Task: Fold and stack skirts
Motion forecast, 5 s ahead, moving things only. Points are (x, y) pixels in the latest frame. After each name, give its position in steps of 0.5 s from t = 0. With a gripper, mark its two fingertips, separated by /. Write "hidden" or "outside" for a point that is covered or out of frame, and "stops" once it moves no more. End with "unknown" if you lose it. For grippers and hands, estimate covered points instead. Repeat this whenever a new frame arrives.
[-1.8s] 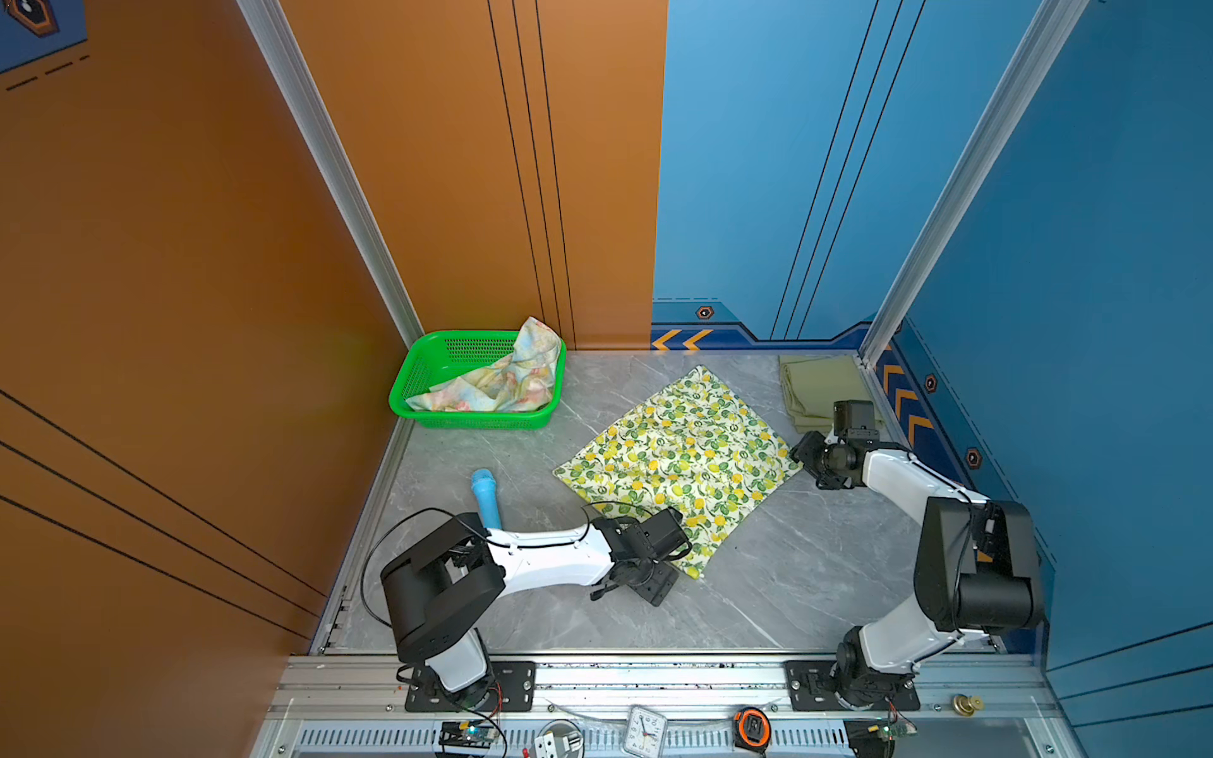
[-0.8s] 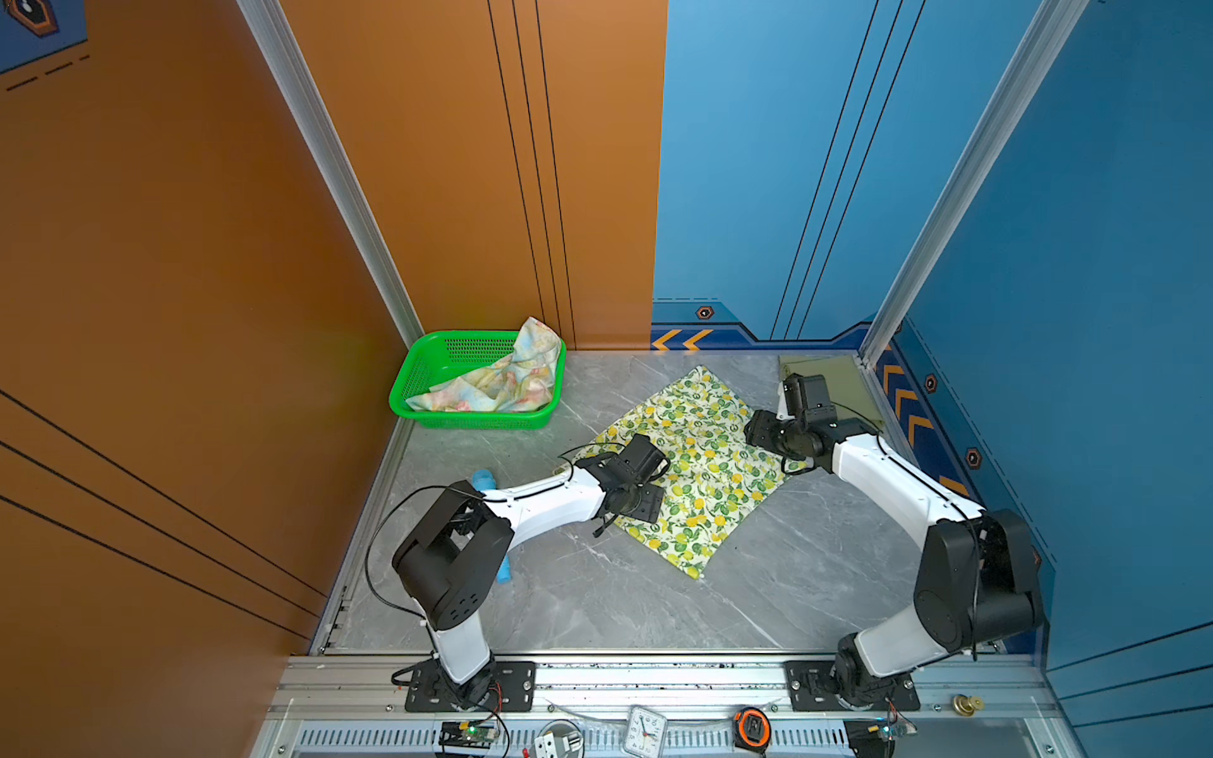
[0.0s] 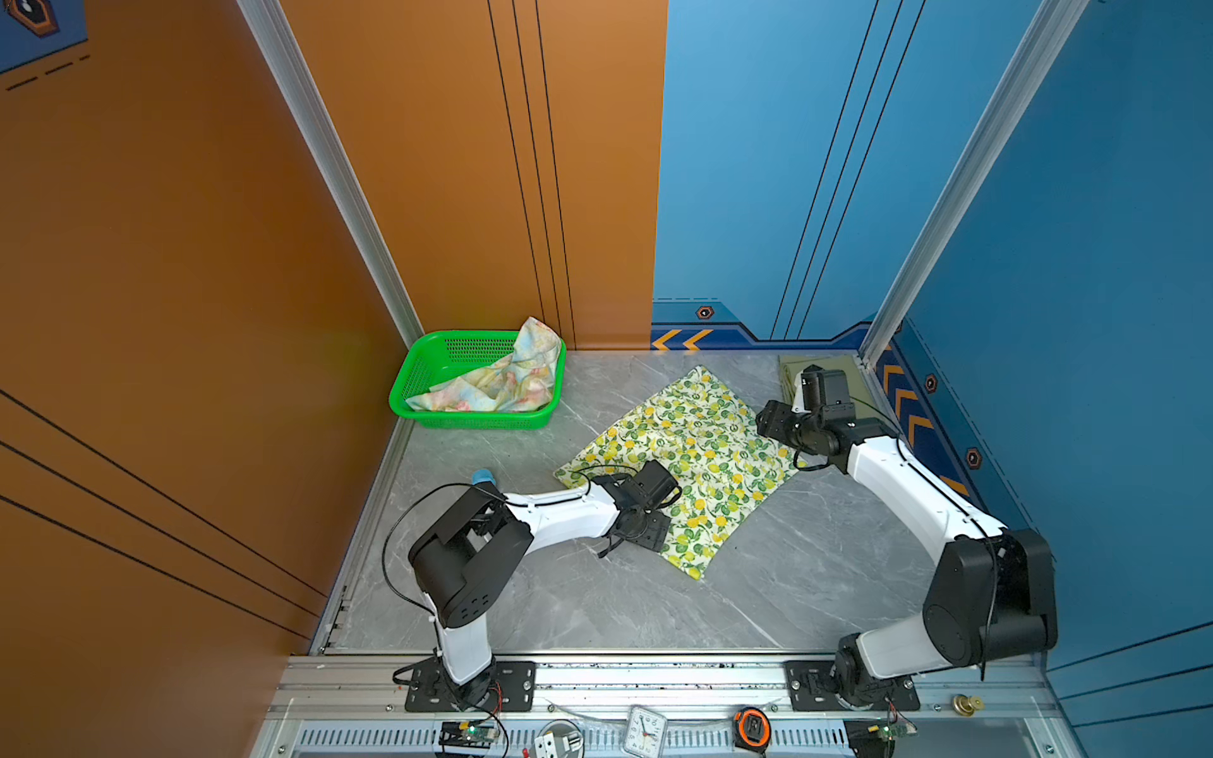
lemon-print skirt: (686, 470) (673, 483) (661, 495) (661, 495) (661, 495) (661, 495) (663, 491) (654, 495) stops
robot's left gripper: (624, 524)/(659, 537) (606, 543)/(641, 557) (586, 552)/(623, 565) (563, 531)/(601, 532) (553, 535)/(592, 533) (552, 538)/(590, 536) (546, 537)/(584, 533) (533, 519)/(568, 511) (517, 512)/(551, 501) (520, 532)/(553, 520) (525, 532)/(558, 521)
robot's right gripper: (758, 418)/(786, 429) (747, 417)/(776, 426) (708, 405)/(735, 408) (687, 399)/(709, 401) (684, 400)/(702, 401) (687, 399)/(691, 399) (689, 385)/(690, 385) (658, 393)/(658, 393) (603, 460)/(609, 458) (617, 465)/(644, 444) (613, 484)/(631, 456)

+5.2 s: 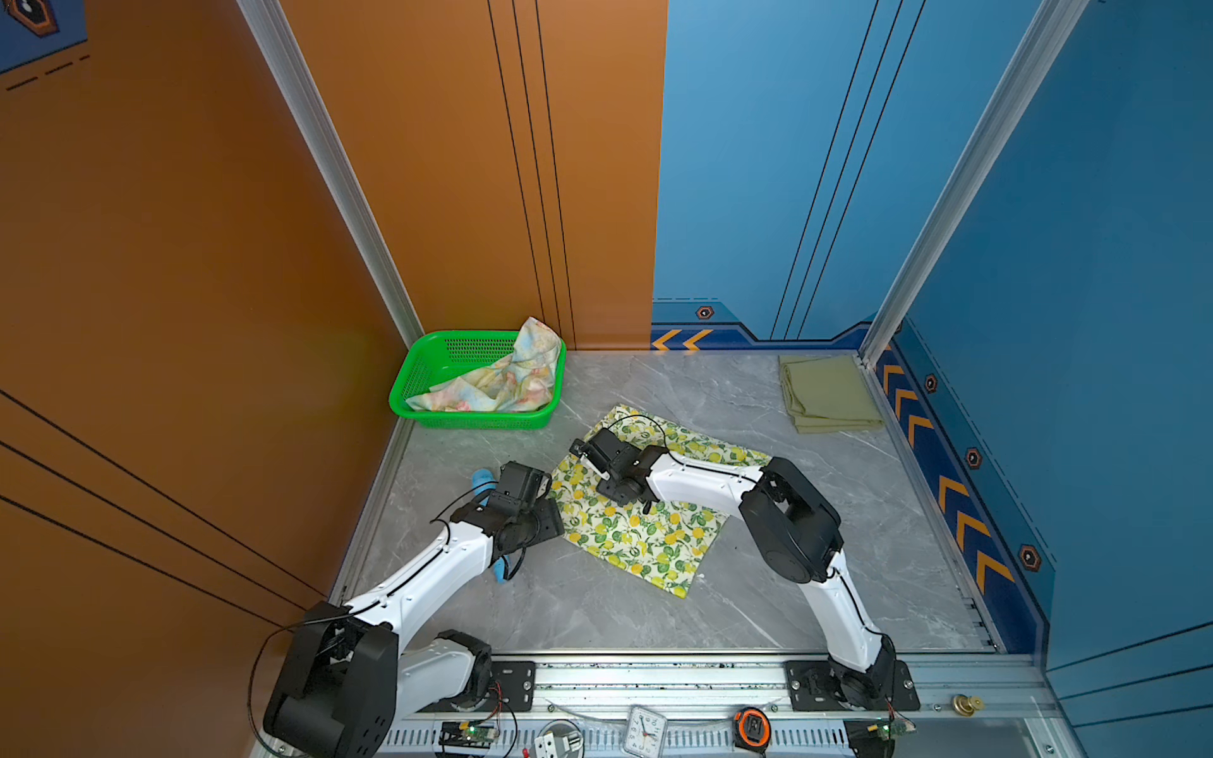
lemon-print skirt: (650, 498) (650, 496) (655, 489) (660, 483) (660, 483) (661, 481) (661, 478) (660, 471) (638, 480) (629, 499) (633, 500)
robot's left gripper: (526, 532)/(558, 520) (537, 532)/(557, 524) (552, 517)/(552, 517) (551, 519)/(551, 519) (553, 518)/(553, 518) (555, 508)/(555, 508) (556, 498)/(556, 498) stops
robot's right gripper: (613, 483)/(628, 455) (619, 460)/(622, 456) (637, 434)/(637, 434) (680, 332)/(721, 315) (734, 402)/(772, 403) (763, 455)/(794, 469) (766, 459)/(784, 470) (771, 451)/(772, 451) (683, 452)/(684, 452) (626, 524)/(649, 507) (663, 503)/(695, 493)

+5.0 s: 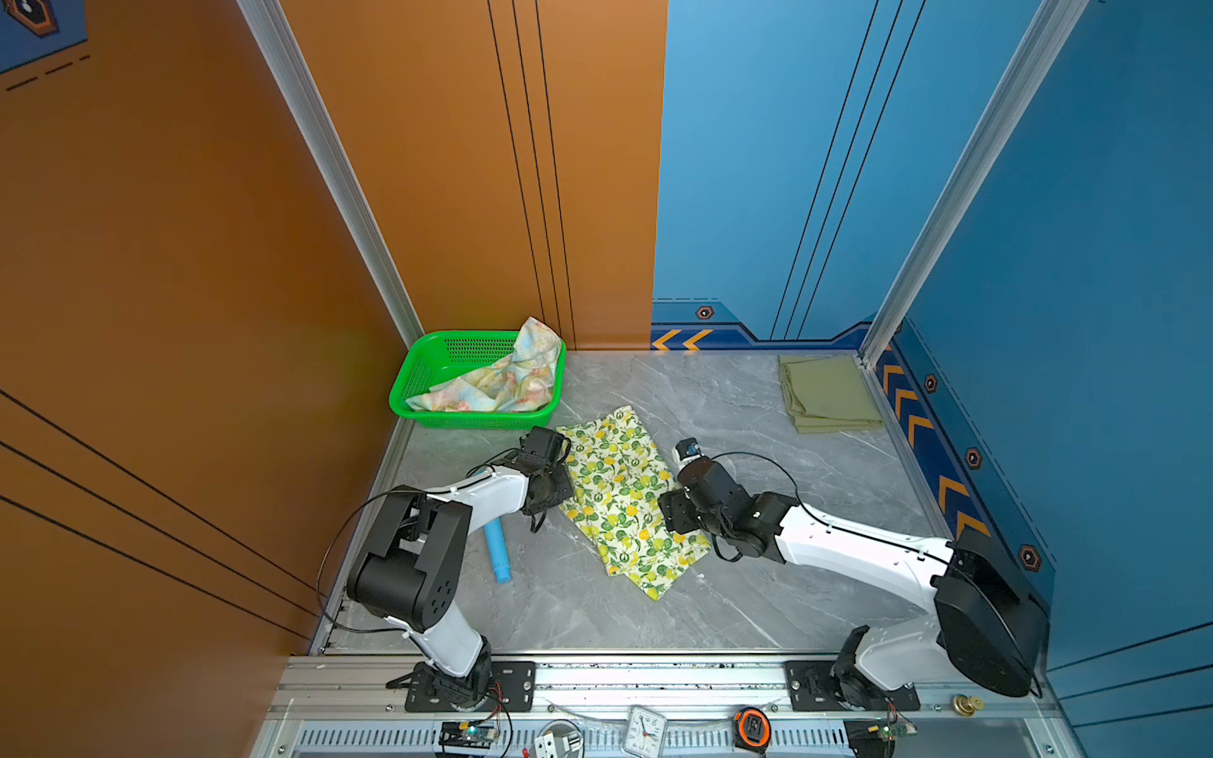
lemon-print skirt: (633, 500) (635, 502) (651, 488) (652, 487) (652, 487) (652, 487) (652, 486) (655, 484) (664, 487) (669, 493) (667, 497)
robot's left gripper: (557, 494)/(557, 494) (565, 507)/(565, 507) (596, 528)/(597, 528) (582, 532)/(608, 528) (586, 516)/(612, 514) (583, 523)/(607, 520) (585, 521)/(609, 518) (584, 519)/(607, 515) stops
robot's right gripper: (660, 501)/(693, 491) (680, 517)/(708, 510) (685, 442)/(718, 440) (718, 477)/(754, 480) (708, 519)/(740, 523) (695, 540)/(720, 544) (688, 545)/(707, 551) (702, 537)/(702, 537) (731, 509)/(732, 509) (743, 517)/(769, 521) (746, 528)/(771, 534)

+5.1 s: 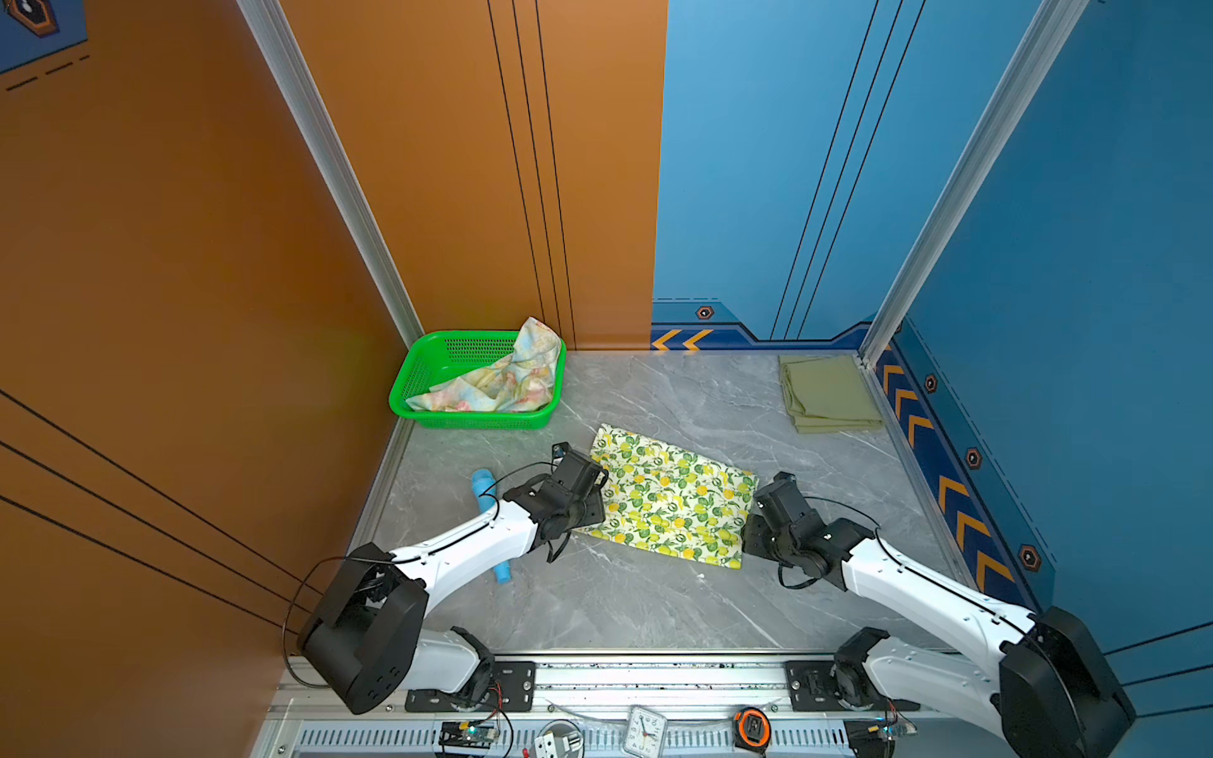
robot's left gripper: (571, 508)/(598, 502) (558, 502)/(582, 493) (574, 495)/(588, 490) (583, 491)/(583, 491) (588, 467)/(588, 467) (578, 449)/(578, 449) (569, 507)/(569, 507) (572, 496)/(572, 496) (568, 472)/(568, 472) (565, 526)/(565, 526) (566, 524)/(566, 524)
robot's right gripper: (742, 533)/(767, 539) (739, 529)/(760, 535) (741, 528)/(757, 533) (738, 532)/(744, 534) (740, 516)/(740, 516) (748, 496)/(748, 497) (746, 555)/(746, 555) (742, 535)/(743, 535) (745, 519)/(745, 519) (752, 567)/(752, 567) (748, 567)/(749, 567)

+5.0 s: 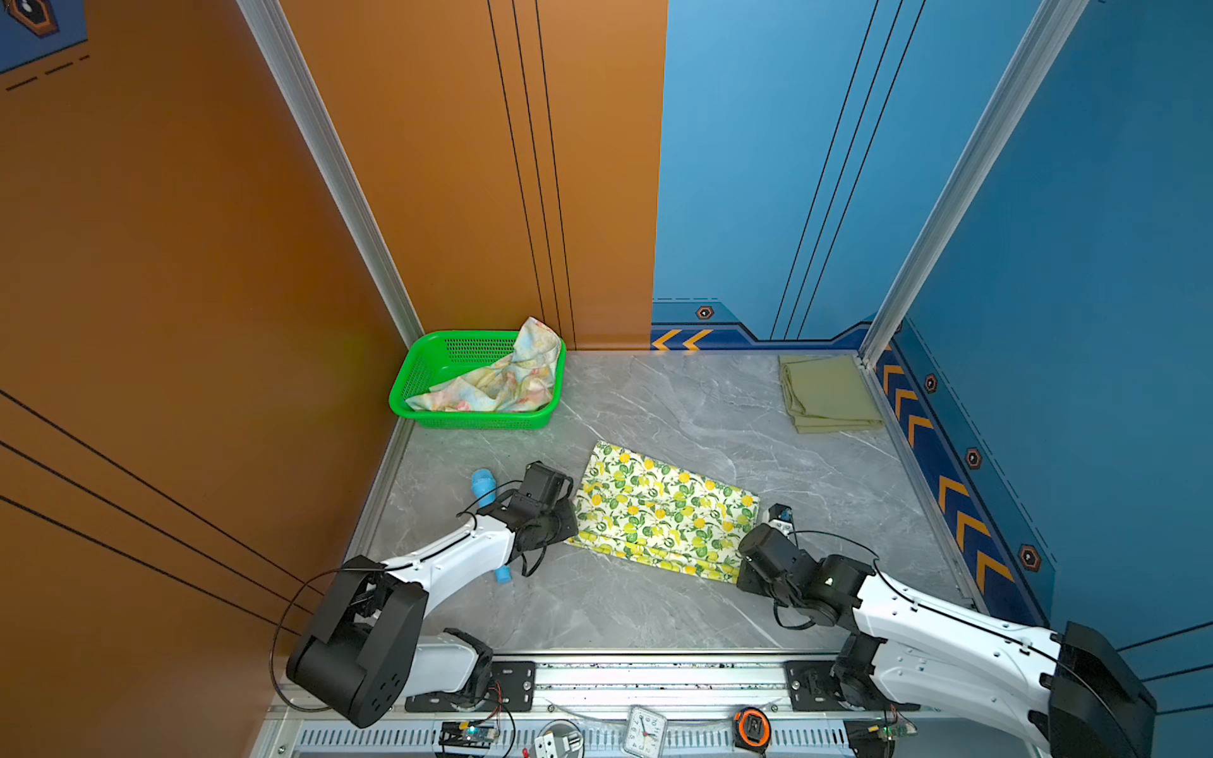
robot's left gripper: (566, 524)/(566, 524) (560, 507)/(560, 507) (543, 518)/(573, 510) (599, 476)/(630, 473) (650, 464)/(676, 457) (669, 458)/(692, 447) (662, 458)/(681, 447) (655, 452)/(674, 442) (655, 450)/(675, 441) (651, 440)/(676, 436) (627, 462)/(653, 459)
robot's right gripper: (748, 567)/(749, 567) (741, 558)/(742, 559) (738, 541)/(766, 547) (717, 481)/(740, 488) (706, 466)/(721, 475) (703, 467)/(712, 476) (703, 473)/(711, 482) (736, 471)/(744, 481) (743, 444)/(757, 454) (724, 459)/(742, 466) (719, 488)/(738, 493)

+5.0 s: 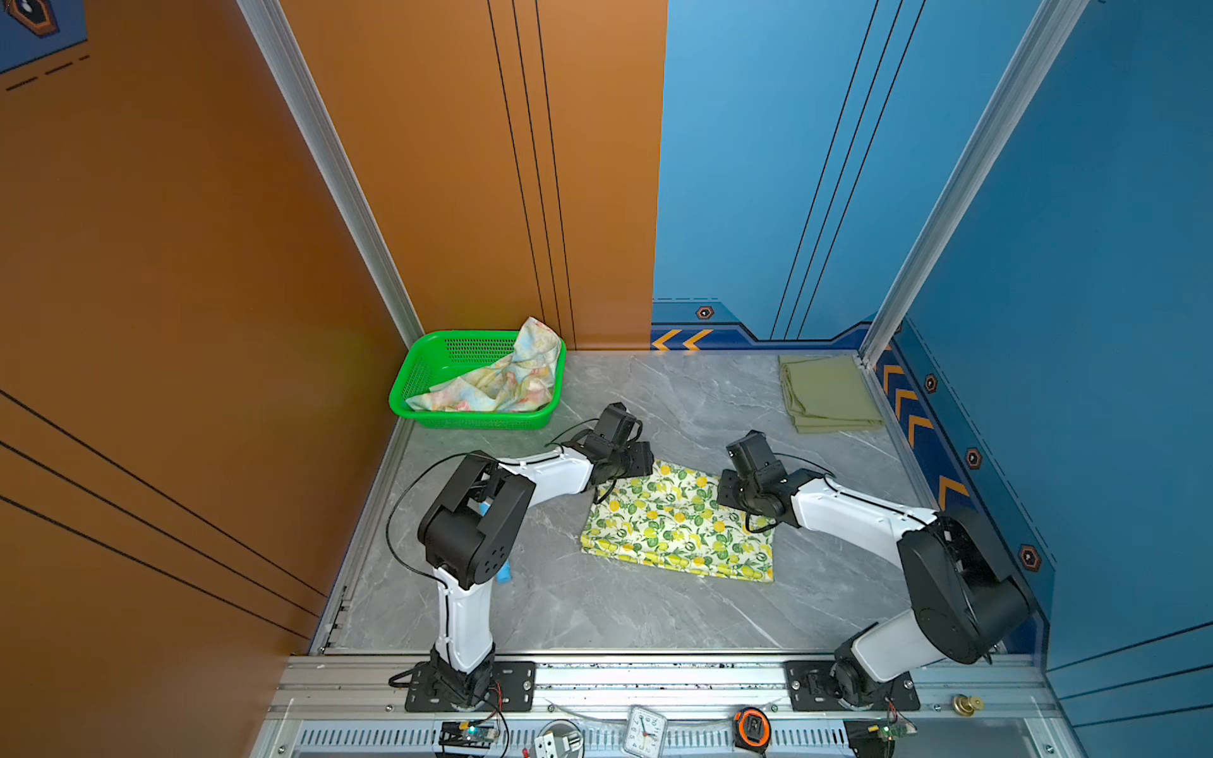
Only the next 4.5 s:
robot's left gripper: (627, 462)/(653, 459) (611, 458)/(638, 455) (574, 435)/(619, 434) (562, 478)/(604, 480) (565, 491)/(603, 494) (569, 499)/(599, 501) (573, 502)/(596, 504) stops
robot's right gripper: (719, 488)/(738, 493) (722, 481)/(746, 486) (747, 460)/(788, 474) (762, 508)/(795, 523) (757, 531)/(783, 544) (747, 526)/(764, 536) (752, 519)/(752, 519) (753, 515)/(754, 515) (753, 511)/(761, 515) (753, 505)/(770, 513)

